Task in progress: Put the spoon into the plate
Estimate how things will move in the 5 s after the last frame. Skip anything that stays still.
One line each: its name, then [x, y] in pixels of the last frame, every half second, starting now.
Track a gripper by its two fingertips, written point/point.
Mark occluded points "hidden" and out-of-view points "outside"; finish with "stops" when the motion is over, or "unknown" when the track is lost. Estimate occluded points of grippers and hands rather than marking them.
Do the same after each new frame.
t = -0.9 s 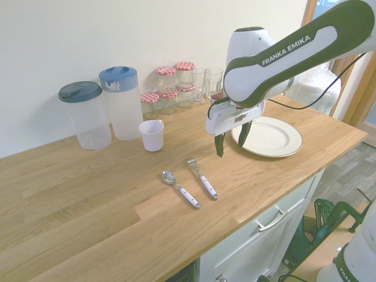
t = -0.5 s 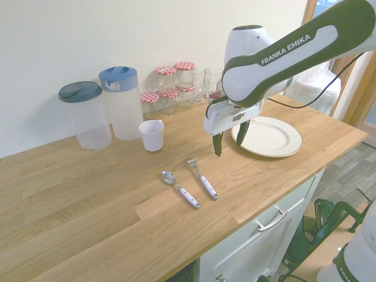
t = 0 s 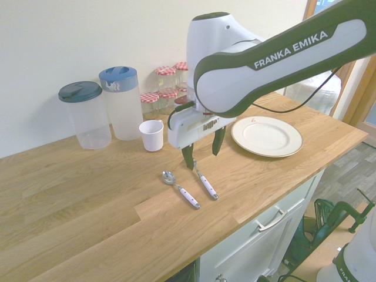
white-handled spoon: [181, 190] [181, 190] [181, 190] [181, 190] [180, 190] [179, 191] [177, 172] [199, 152] [237, 137] [260, 131] [265, 132]
gripper: [215, 151]/[193, 164] [199, 176]/[176, 192] [196, 188]/[173, 204] [196, 189]/[175, 203] [192, 191]/[181, 199] [187, 194]/[186, 195] [181, 181]/[180, 182] [218, 136]/[217, 137] [260, 129]/[259, 130] [267, 136]/[266, 136] [271, 137]/[270, 137]

